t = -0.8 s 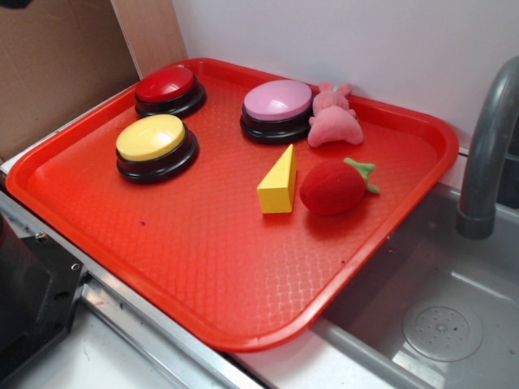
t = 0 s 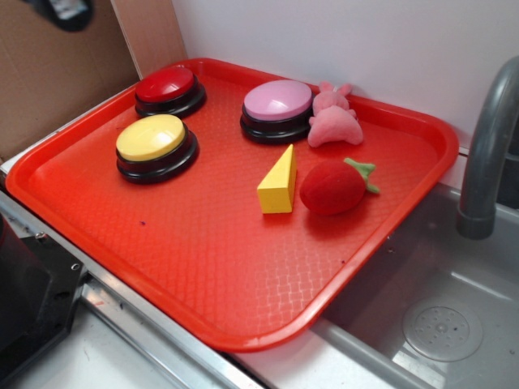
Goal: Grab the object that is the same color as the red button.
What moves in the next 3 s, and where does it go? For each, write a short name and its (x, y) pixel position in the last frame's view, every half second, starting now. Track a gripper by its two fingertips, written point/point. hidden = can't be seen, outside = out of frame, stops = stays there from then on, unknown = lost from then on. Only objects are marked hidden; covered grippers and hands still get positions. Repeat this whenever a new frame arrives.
red plush strawberry: (335, 186) (335, 186) (335, 186) (339, 182) (308, 145) (268, 101) (244, 75)
robot's right gripper: (60, 4)/(93, 23) (215, 60)/(254, 93) (292, 128)/(326, 169) (326, 172)/(353, 217) (337, 180)/(359, 214) (288, 118)/(308, 142) (176, 63)/(200, 80)

